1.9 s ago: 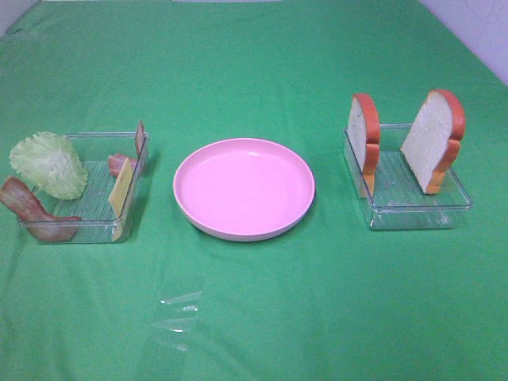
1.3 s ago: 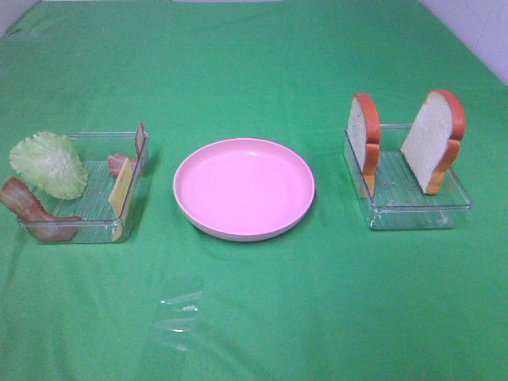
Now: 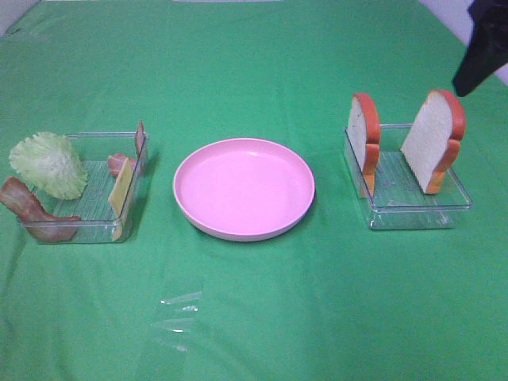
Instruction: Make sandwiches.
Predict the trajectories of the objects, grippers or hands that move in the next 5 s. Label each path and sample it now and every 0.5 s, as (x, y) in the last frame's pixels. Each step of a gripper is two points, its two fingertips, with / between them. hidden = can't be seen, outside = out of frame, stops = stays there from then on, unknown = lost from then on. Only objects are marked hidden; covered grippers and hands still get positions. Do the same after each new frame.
white bread slice: (364, 144) (364, 144) (364, 144) (364, 144) (364, 144) (365, 145) (369, 138) (378, 102) (349, 84) (284, 115) (236, 142)
right gripper: (459, 96)/(506, 108) (348, 89)/(411, 96) (347, 108)/(405, 110) (338, 132)/(389, 134) (342, 142)/(379, 141) (352, 145)/(376, 141) (361, 137)/(380, 131) (371, 97)/(391, 91) (343, 78)/(364, 76) (280, 107)/(299, 112) (236, 135)/(253, 143)

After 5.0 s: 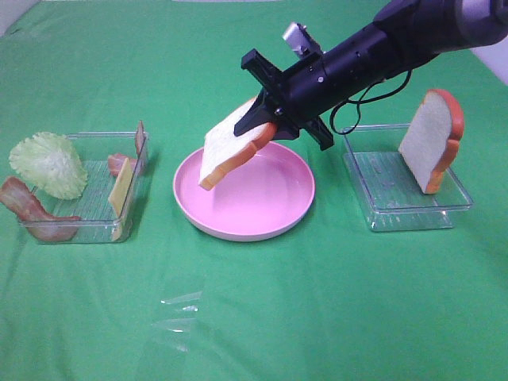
white bread slice: (236, 142) (234, 161) (239, 178) (251, 189) stops
right gripper: (236, 135)/(253, 143) (233, 154)/(251, 161) (243, 161)/(270, 170) (289, 146)/(332, 159) (409, 108)/(437, 122) outside outside outside outside outside outside

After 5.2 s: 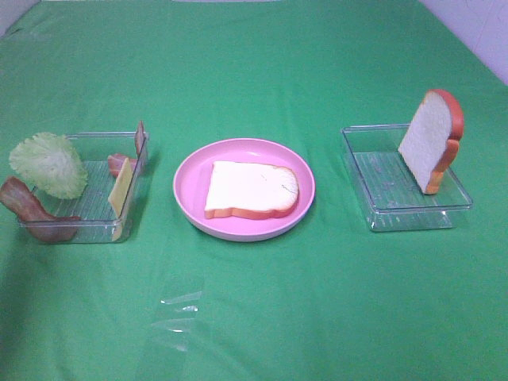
green lettuce leaf: (49, 165) (49, 165) (49, 165) (49, 165) (49, 165) (51, 166) (53, 161) (47, 133) (99, 73) (220, 70) (271, 115)
left gripper: outside outside (0, 133)/(8, 121) (1, 162)/(50, 149) (8, 171)/(54, 160) (19, 168)/(41, 163) (27, 160)/(34, 158) (29, 125)/(35, 122) (85, 67)/(91, 63) (207, 64)/(213, 59) (259, 108)/(266, 103)

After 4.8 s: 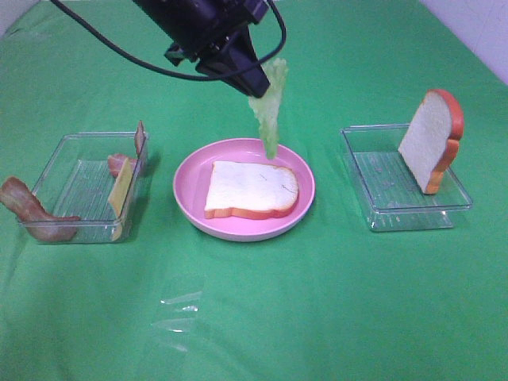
green lettuce leaf: (268, 104) (275, 131) (282, 158) (273, 173) (260, 179) (254, 182) stops
left gripper: (259, 98)/(265, 93) (260, 123)/(266, 119) (262, 148)/(268, 144) (250, 163)/(255, 161) (230, 159)/(251, 161) (213, 145)/(263, 153) (175, 87)/(242, 97) (138, 63)/(210, 72) (115, 103)/(185, 109) (94, 139)/(162, 144) (104, 142)/(158, 145)

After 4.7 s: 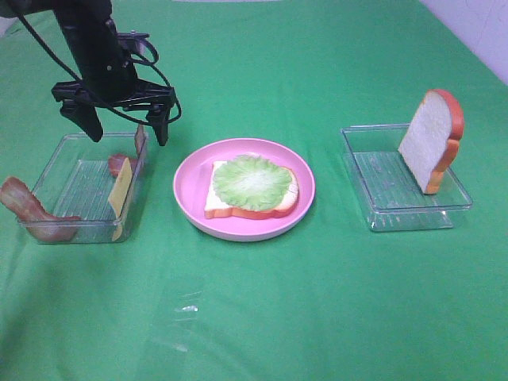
bacon strip: (131, 156) (130, 156) (130, 156) (132, 155) (169, 132) (206, 108) (249, 98) (292, 123) (297, 166) (282, 170) (266, 175)
left gripper: (97, 142)/(163, 146) (110, 142)/(155, 144) (122, 141)/(146, 142) (136, 139)/(141, 139) (171, 114)/(175, 114) (205, 89)/(210, 88) (246, 75)/(251, 73) (286, 99)/(291, 97) (281, 150)/(286, 148) (256, 155)/(261, 153) (231, 160)/(236, 159)

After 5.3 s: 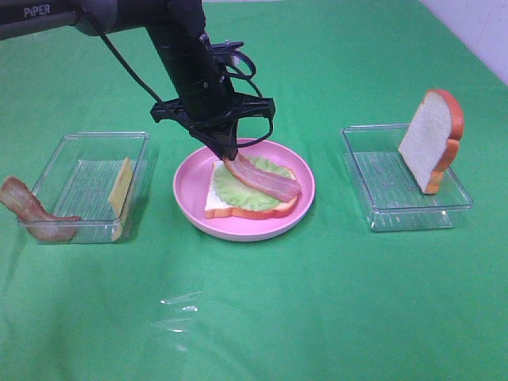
bacon strip: (37, 214) (37, 214) (37, 214) (37, 214) (37, 214) (37, 214) (37, 214) (37, 214) (37, 214) (42, 208) (53, 117)
left gripper: (228, 161)/(233, 160) (181, 142)/(251, 147) (82, 82)/(165, 91) (0, 143)/(40, 148) (0, 180)/(33, 186) (0, 188)/(49, 193) (0, 199)/(50, 205) (0, 201)/(40, 204) (9, 200)/(29, 203) (22, 195)/(28, 194) (44, 107)/(50, 106)

